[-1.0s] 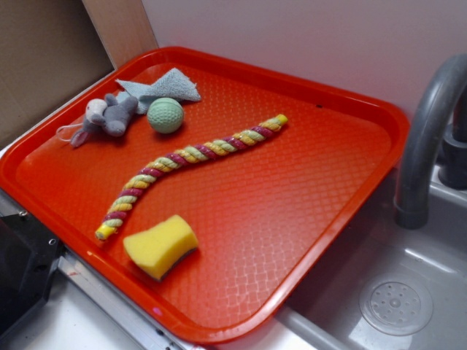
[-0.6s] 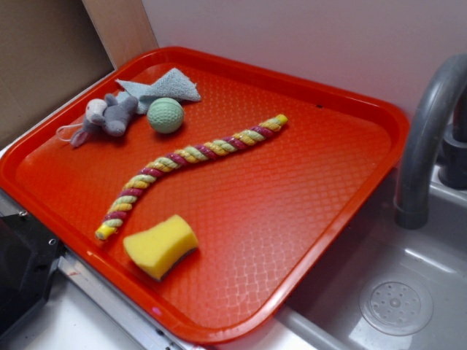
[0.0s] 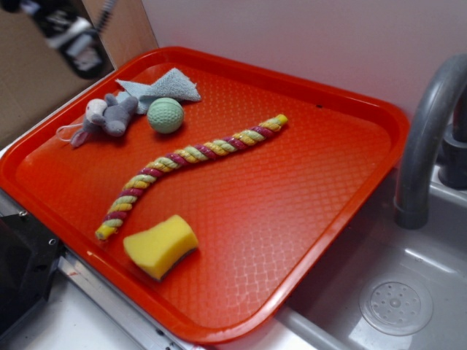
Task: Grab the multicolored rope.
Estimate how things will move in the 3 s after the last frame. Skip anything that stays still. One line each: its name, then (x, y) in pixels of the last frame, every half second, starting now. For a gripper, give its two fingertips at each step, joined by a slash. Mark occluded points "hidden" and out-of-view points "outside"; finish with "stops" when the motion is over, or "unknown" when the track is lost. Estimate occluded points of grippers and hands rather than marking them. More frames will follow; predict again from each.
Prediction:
multicolored twisted rope: (181, 157) (181, 157) (181, 157) (181, 157) (182, 157) (152, 113) (106, 33)
robot's right gripper: (76, 35)/(98, 54) (169, 75)/(191, 101) (196, 112)/(215, 142) (209, 132)/(225, 163) (217, 138)/(225, 154) (183, 99)/(193, 112) (131, 8)/(147, 13)

